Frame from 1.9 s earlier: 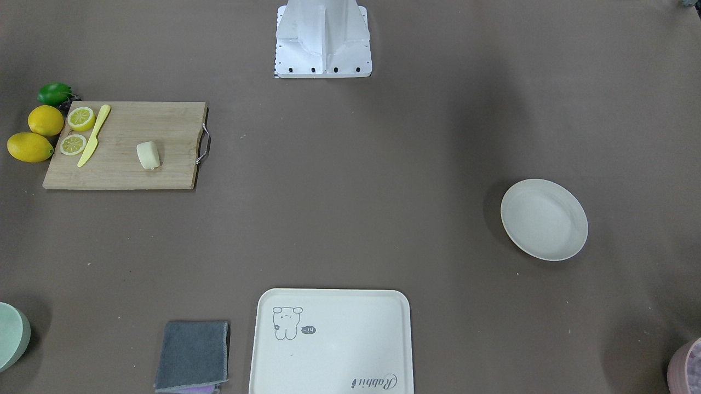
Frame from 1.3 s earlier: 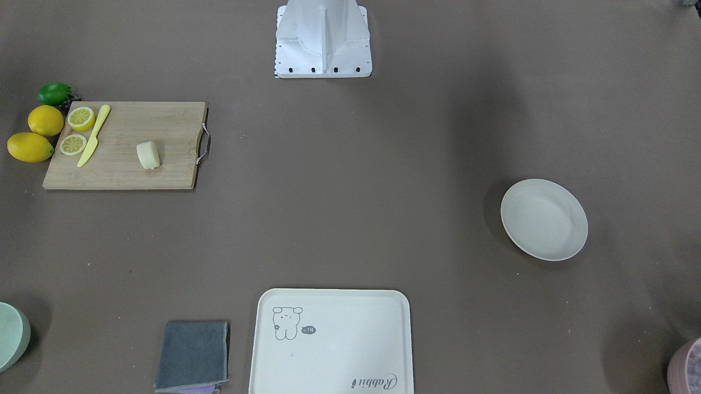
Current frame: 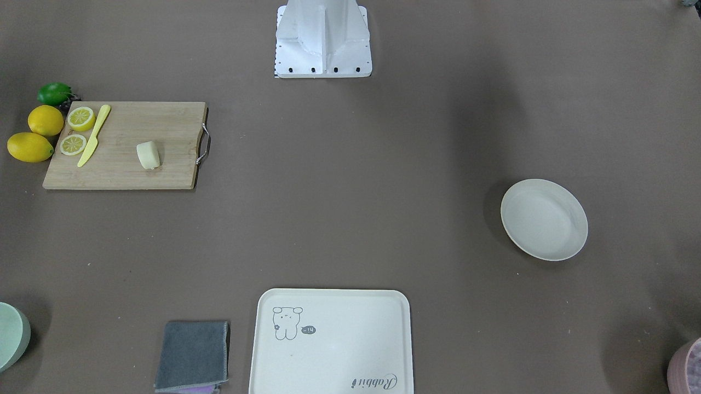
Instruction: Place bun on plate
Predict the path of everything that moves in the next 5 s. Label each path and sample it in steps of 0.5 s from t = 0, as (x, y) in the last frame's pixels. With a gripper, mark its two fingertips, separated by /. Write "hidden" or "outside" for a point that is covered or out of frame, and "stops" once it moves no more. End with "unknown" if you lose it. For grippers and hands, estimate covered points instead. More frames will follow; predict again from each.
white round plate: (544, 220) (544, 220) (544, 220) (544, 220) (544, 220) (544, 220) (544, 220) (544, 220) (542, 220) (528, 219) (481, 211)
robot's left gripper: outside outside outside outside outside/(679, 122) (656, 188)/(617, 177) (624, 210)/(588, 203) (596, 213)/(566, 208) (587, 215)/(569, 212) (574, 217)/(571, 217) (532, 208)/(530, 208)

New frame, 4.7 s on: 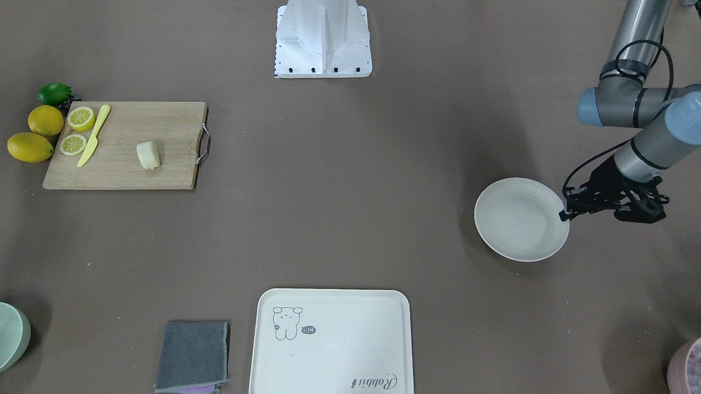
white round plate: (521, 219) (447, 204) (386, 189) (356, 174) (325, 159) stops
robot's left gripper: (563, 218)/(561, 217) (496, 198)/(494, 198) (417, 183)/(415, 183) (372, 162)/(370, 162) (361, 155)/(359, 155) (361, 155)/(359, 155) (362, 155)/(360, 155) (362, 155)/(360, 155) (375, 154)/(349, 151) (424, 156)/(390, 154) (491, 155)/(457, 151)
robot's right gripper: outside (33, 156)/outside (104, 153)/(58, 159) (139, 149)/(96, 155) (159, 151)/(118, 160) (164, 153)/(126, 163) (164, 151)/(131, 160) (160, 154)/(138, 159) (162, 152)/(146, 156) (181, 156)/(165, 161) (268, 162)/(252, 165)

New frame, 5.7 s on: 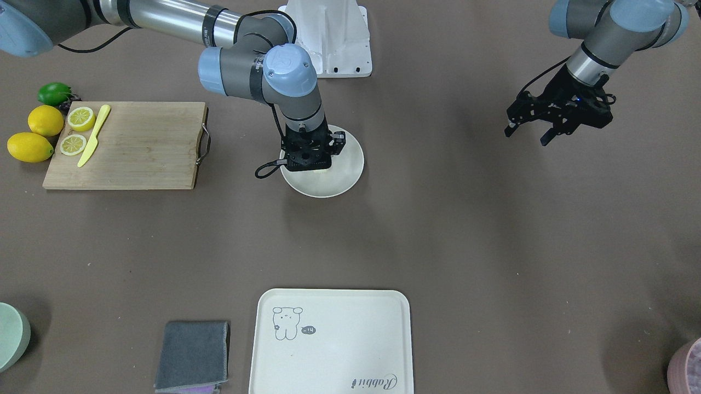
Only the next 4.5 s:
robot's left gripper: (540, 143)/(507, 135) (542, 143)/(509, 134) (570, 147)/(536, 139) (666, 142)/(628, 132) outside/(671, 122) outside/(685, 121) outside/(686, 118) outside/(690, 113) outside/(695, 111) outside/(697, 110)
robot's right gripper: (329, 162)/(313, 163) (333, 160)/(309, 162) (308, 154)/(270, 157) (169, 172)/(124, 181) outside outside outside stops

